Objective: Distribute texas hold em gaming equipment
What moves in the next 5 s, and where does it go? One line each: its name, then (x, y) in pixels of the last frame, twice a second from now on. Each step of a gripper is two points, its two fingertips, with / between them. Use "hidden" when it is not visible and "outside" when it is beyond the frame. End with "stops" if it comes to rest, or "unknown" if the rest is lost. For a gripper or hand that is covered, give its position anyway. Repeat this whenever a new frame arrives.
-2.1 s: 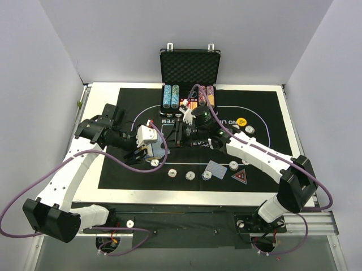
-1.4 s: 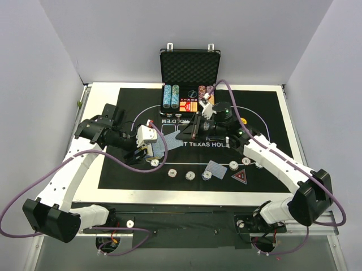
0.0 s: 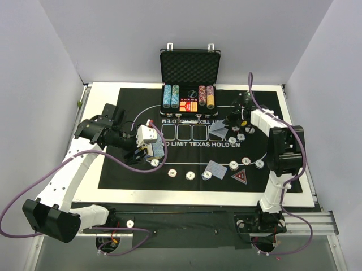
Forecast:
robot's right gripper: (224, 122)/(224, 122) (217, 122)/(226, 126) (175, 129)/(187, 132) (157, 152)/(168, 152) (157, 149)/(161, 150) (165, 148)/(168, 148) (163, 144)/(171, 145) (154, 150)/(160, 151) (156, 147)/(159, 148) (159, 147)/(159, 147) (164, 147)/(167, 148)

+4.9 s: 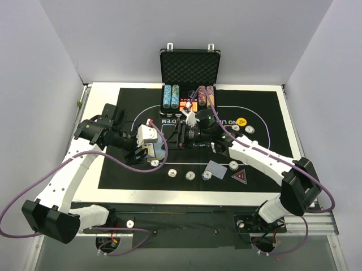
robot's right gripper: (163, 147)/(165, 148) (169, 148)/(172, 149) (164, 148)/(169, 149) (160, 151)/(165, 151) (168, 150)/(171, 150) (170, 145)/(176, 146) (158, 150)/(165, 151) (161, 147)/(163, 147) (165, 146)/(167, 147) (161, 148)/(166, 149) (164, 145)/(164, 145)

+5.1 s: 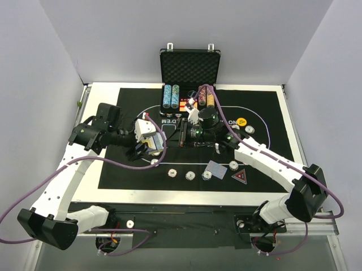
robot's right gripper: (165, 144)/(165, 144) (168, 144)/(171, 144) (173, 140)/(178, 142) (174, 139)/(178, 141) (166, 141)/(166, 141) (169, 138)/(173, 139) (170, 134)/(174, 136) (162, 140)/(165, 141) (166, 135)/(168, 135) (166, 136)/(169, 136) (167, 141)/(168, 141)

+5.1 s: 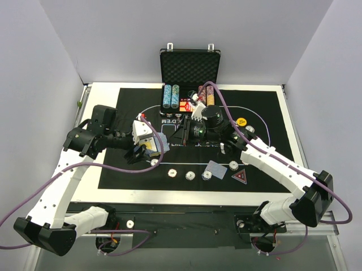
blue-backed playing card: (158, 143) (157, 143) (154, 141) (154, 139) (156, 137) (156, 138) (156, 140) (156, 142) (158, 147) (160, 148) (161, 149)
card deck in yellow box: (152, 146) (152, 146) (152, 150) (153, 150) (152, 145) (153, 147) (154, 149) (156, 151) (156, 153) (157, 153) (159, 153)
robot's left gripper: (147, 142)/(150, 158) (147, 142)/(150, 158) (147, 146)/(149, 163) (150, 144)/(152, 161) (151, 137)/(155, 153) (153, 137)/(158, 156) (153, 142)/(155, 159) (151, 147)/(152, 164) stops
robot's right gripper: (168, 141)/(168, 141) (175, 143)/(175, 143) (170, 142)/(176, 142) (158, 147)/(163, 148) (154, 144)/(155, 144) (155, 146)/(156, 147) (155, 148)/(156, 148) (158, 146)/(164, 147) (162, 148)/(168, 149) (165, 149)/(166, 149) (169, 147)/(170, 148)

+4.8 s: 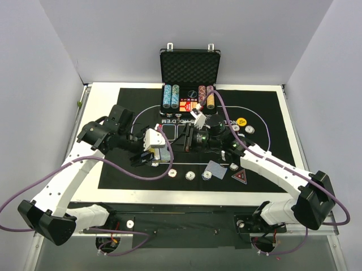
blue-backed playing card: (161, 149) (162, 150) (162, 150) (163, 150) (166, 149) (167, 147) (170, 147) (174, 146) (180, 143) (197, 157) (216, 170)
robot's right gripper: (169, 148)/(170, 148) (169, 148)/(174, 150) (167, 150)/(173, 151) (171, 148)/(176, 149) (175, 146)/(180, 147) (167, 153)/(172, 153) (175, 147)/(179, 148) (179, 146)/(180, 146) (187, 142)/(187, 142) (207, 138)/(207, 138) (220, 155)/(220, 155)

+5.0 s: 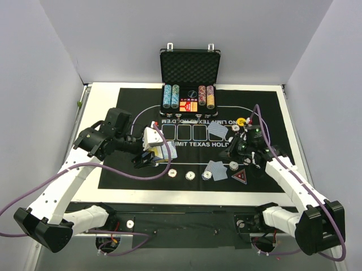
blue-backed playing card: (166, 151) (166, 151) (166, 151) (166, 150) (168, 150) (172, 148) (177, 145) (199, 131) (194, 134) (162, 135) hidden
robot's left gripper: (154, 147)/(156, 164) (155, 147)/(157, 164) (155, 148)/(157, 164) (156, 148)/(158, 165) (156, 148)/(158, 164) (156, 148)/(158, 164) (156, 148)/(158, 164) (155, 150)/(157, 167) (153, 152)/(156, 168) (153, 154)/(155, 170) (152, 154)/(155, 171)
robot's right gripper: (220, 155)/(220, 155) (190, 138)/(198, 142) (171, 149)/(179, 150) (170, 151)/(175, 152) (174, 149)/(178, 150) (180, 146)/(181, 146) (186, 142)/(186, 142) (205, 129)/(205, 129) (195, 128)/(195, 128) (186, 128)/(186, 128) (176, 136)/(176, 136)

